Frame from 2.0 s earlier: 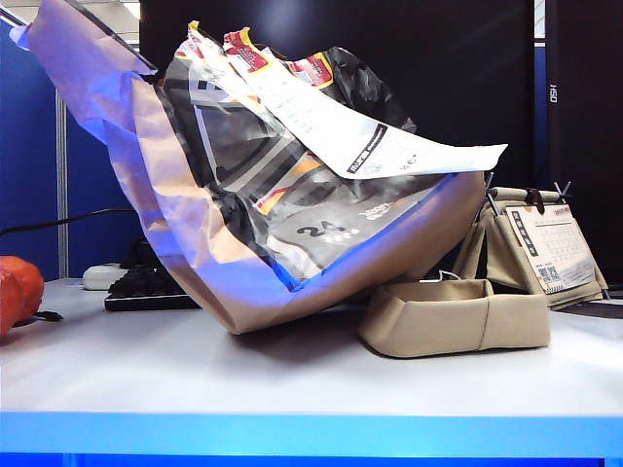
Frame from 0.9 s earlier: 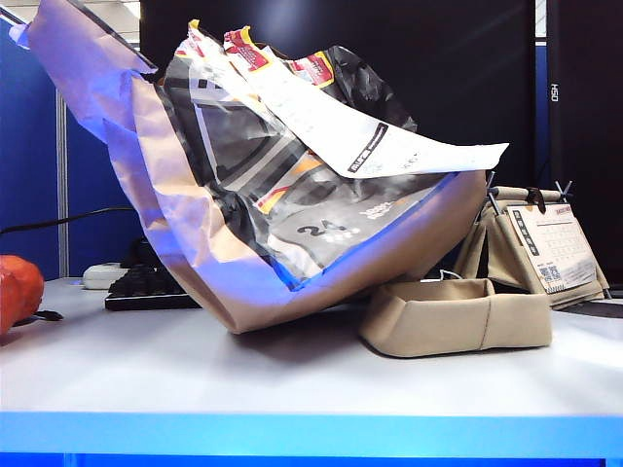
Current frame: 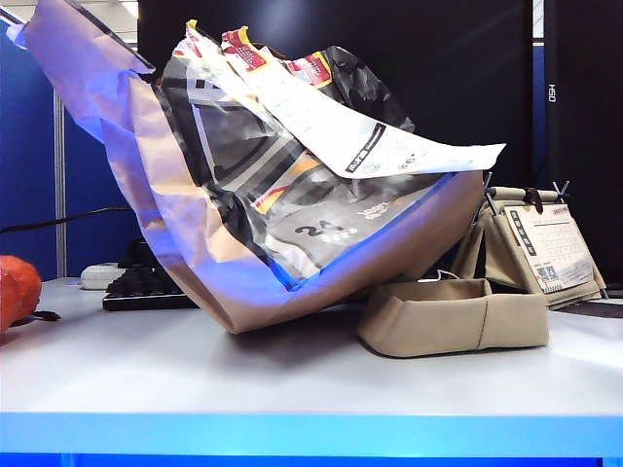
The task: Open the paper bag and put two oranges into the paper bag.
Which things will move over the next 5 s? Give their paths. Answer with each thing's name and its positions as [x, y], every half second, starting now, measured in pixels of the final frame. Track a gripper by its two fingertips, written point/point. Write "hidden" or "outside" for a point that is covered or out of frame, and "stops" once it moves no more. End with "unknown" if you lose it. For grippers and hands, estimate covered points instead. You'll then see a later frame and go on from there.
brown printed paper bag: [273, 183] [273, 183] [273, 183] [274, 183] [273, 183] [273, 185] [286, 186] [302, 188] [303, 162] [277, 155] [259, 148]
right gripper: outside outside outside [156, 80]/[199, 47] [155, 74]/[197, 42] [152, 72]/[179, 52] [174, 75]/[195, 59] [201, 79]/[221, 64] [220, 51]/[236, 39] outside outside

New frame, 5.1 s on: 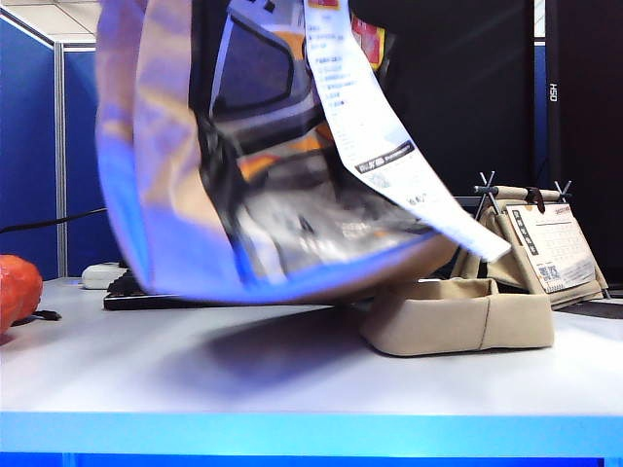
brown printed paper bag: [257, 146] [299, 163] [334, 188] [351, 197] [336, 175] [337, 175] [341, 175] [346, 175] stops
left gripper: outside outside outside outside outside outside outside outside [22, 304]/[0, 304] [36, 309]/[0, 309] [41, 309]/[0, 311]

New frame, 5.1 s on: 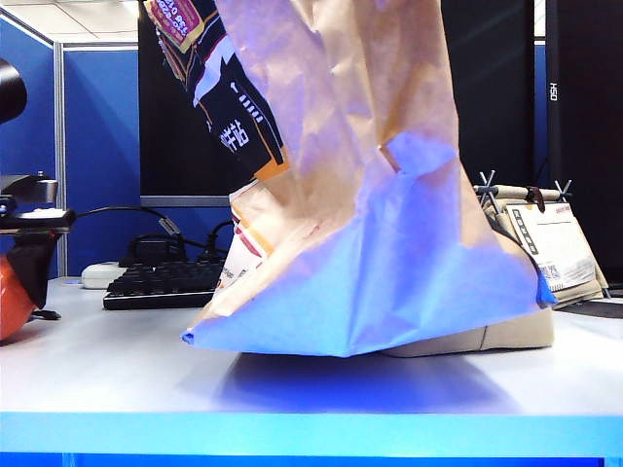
brown printed paper bag: [349, 175] [349, 175] [351, 170] [351, 167] [349, 172] [340, 187] [334, 193] [330, 195] [320, 196] [318, 192] [319, 189]
orange: [3, 298] [2, 300] [13, 265] [42, 137] [74, 10] hidden hidden hidden hidden hidden hidden
left gripper: [42, 309]/[0, 311] [37, 314]/[0, 314] [58, 271]/[0, 277] [93, 133]/[10, 142] [121, 0]/[27, 8] outside outside outside outside outside [91, 23]/[10, 0]

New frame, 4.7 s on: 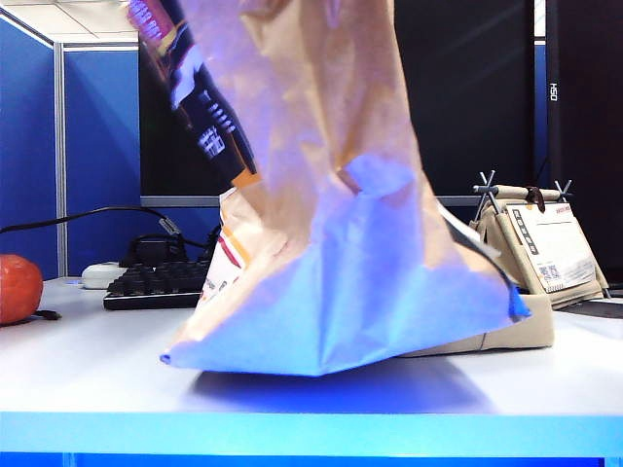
brown printed paper bag: [319, 189] [320, 188] [326, 183] [330, 181] [330, 179] [331, 176] stops
orange: [10, 289] [10, 289] [10, 289] [9, 289] [6, 288] [4, 288] [14, 287] [20, 264] [20, 53] hidden hidden
left gripper: outside [84, 48]/[9, 26] [51, 169]/[3, 153] [35, 255]/[0, 244] [26, 290]/[0, 280] [25, 319]/[0, 308] [47, 311]/[0, 308] [63, 286]/[0, 287] [64, 65]/[0, 70] outside outside

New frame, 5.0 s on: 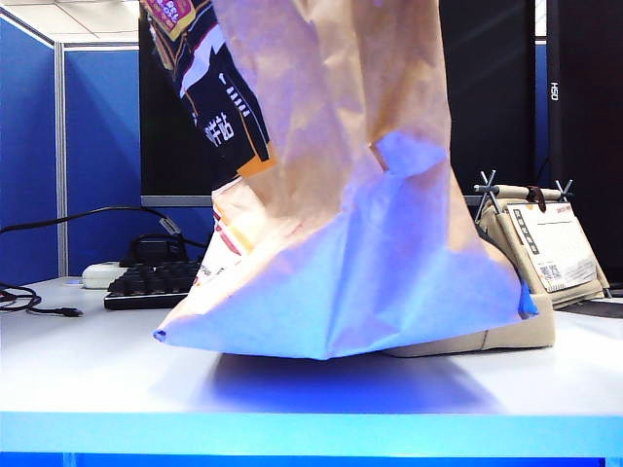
brown printed paper bag: [332, 173] [316, 175] [318, 176] [313, 180] [319, 172] [325, 162] [319, 172] [312, 189] [300, 206] [290, 216] [290, 216]

